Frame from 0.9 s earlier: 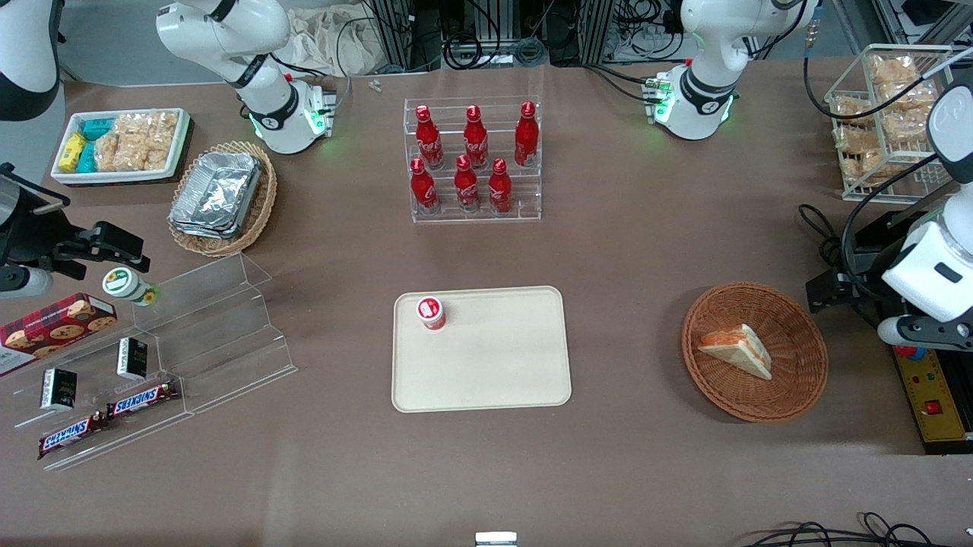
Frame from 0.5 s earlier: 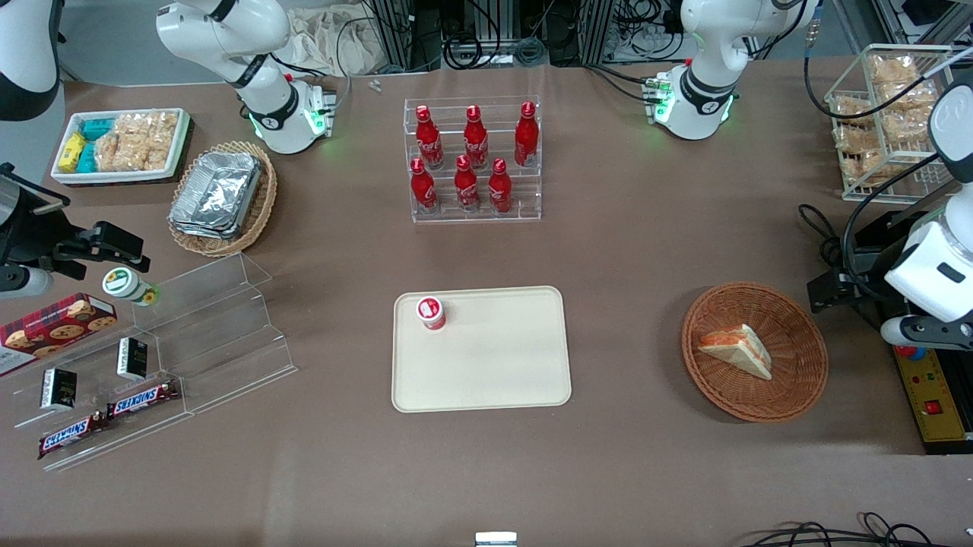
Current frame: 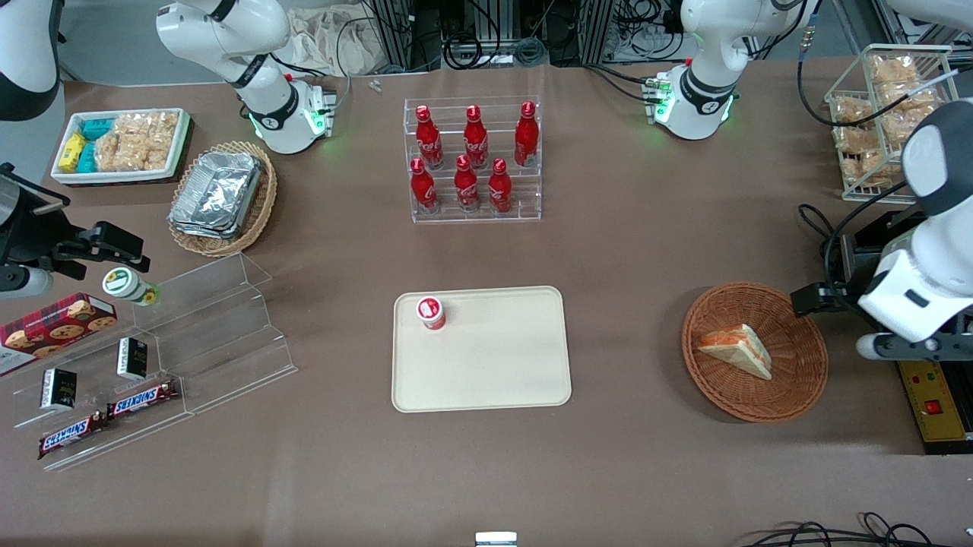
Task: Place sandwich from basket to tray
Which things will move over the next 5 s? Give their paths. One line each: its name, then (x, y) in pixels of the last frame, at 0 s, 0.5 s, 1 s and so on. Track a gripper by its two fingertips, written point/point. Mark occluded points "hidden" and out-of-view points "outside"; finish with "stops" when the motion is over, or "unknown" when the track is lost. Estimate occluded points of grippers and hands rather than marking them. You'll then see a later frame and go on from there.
wrapped triangular sandwich: (737, 351) (737, 351) (737, 351) (737, 351) (737, 351) (737, 351) (741, 352) (750, 345) (769, 326) (739, 322) (682, 316)
gripper: (797, 315)/(857, 314) (766, 321)/(817, 311) (758, 342)/(796, 313) (751, 356)/(776, 318) (741, 365)/(758, 327) (744, 361)/(759, 324) (748, 355)/(754, 337) (762, 346)/(764, 340) (780, 321)/(784, 318) (742, 316)/(746, 312) (688, 305)/(694, 304)

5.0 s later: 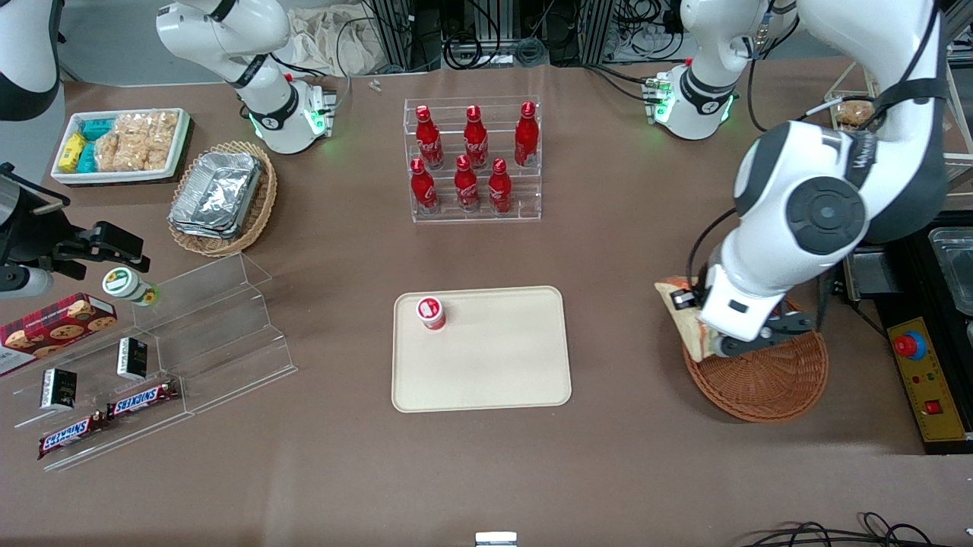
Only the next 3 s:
wrapped triangular sandwich: (687, 316) (632, 320) (578, 331) (549, 344) (541, 349) stops
gripper: (692, 306)/(698, 304) (644, 293)/(650, 293) (569, 312)/(574, 312) (545, 335)/(550, 335) (538, 340)/(558, 341) (558, 332)/(603, 331) (668, 307)/(723, 315)

